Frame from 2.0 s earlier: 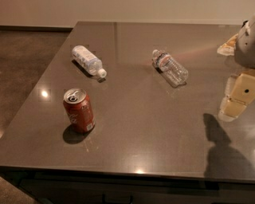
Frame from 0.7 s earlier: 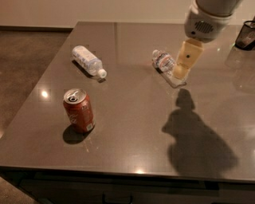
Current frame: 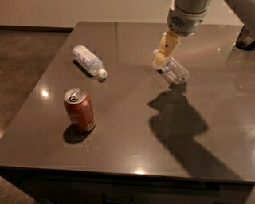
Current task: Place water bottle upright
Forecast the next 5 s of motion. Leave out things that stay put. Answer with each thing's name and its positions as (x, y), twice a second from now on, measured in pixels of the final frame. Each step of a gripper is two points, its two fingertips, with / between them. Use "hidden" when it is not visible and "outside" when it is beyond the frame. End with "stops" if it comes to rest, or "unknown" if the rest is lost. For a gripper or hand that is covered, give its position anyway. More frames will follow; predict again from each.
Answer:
clear water bottle with red-striped label: (171, 68) (171, 68) (171, 68) (171, 68) (171, 68) (170, 68) (170, 67) (165, 57) (160, 53) (156, 51) (151, 49)
robot gripper with tan fingers: (157, 67)/(186, 30) (155, 63)/(195, 39) (153, 64)/(196, 47) (150, 66)/(191, 53) (150, 67)/(186, 55) (151, 68)/(179, 57) (157, 66)/(172, 57) (152, 58)/(165, 49) (147, 53)/(159, 44) (143, 51)/(154, 41) (139, 49)/(148, 38)

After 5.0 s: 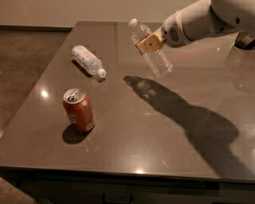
clear water bottle with red-striped label: (151, 49) (149, 46) (147, 45) (146, 46) (145, 47) (144, 49) (143, 51) (143, 53) (144, 56) (144, 58) (145, 59)
robot gripper with tan fingers: (139, 49)/(148, 38) (137, 46)/(146, 36) (135, 44)/(145, 35) (135, 44)/(145, 36) (135, 43)/(146, 36) (135, 46)/(147, 38) (135, 49)/(148, 41) (135, 52)/(149, 44) (136, 55)/(150, 46) (136, 57)/(151, 48) (137, 59)/(151, 49)

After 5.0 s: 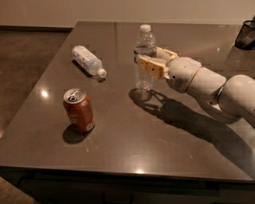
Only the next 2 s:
clear water bottle with red-striped label: (145, 59) (146, 61) (147, 64) (148, 65) (149, 67)
robot gripper with tan fingers: (137, 59)/(151, 49) (138, 60)/(152, 51) (139, 63)/(153, 53) (138, 68)/(158, 53) (133, 79)/(171, 50)

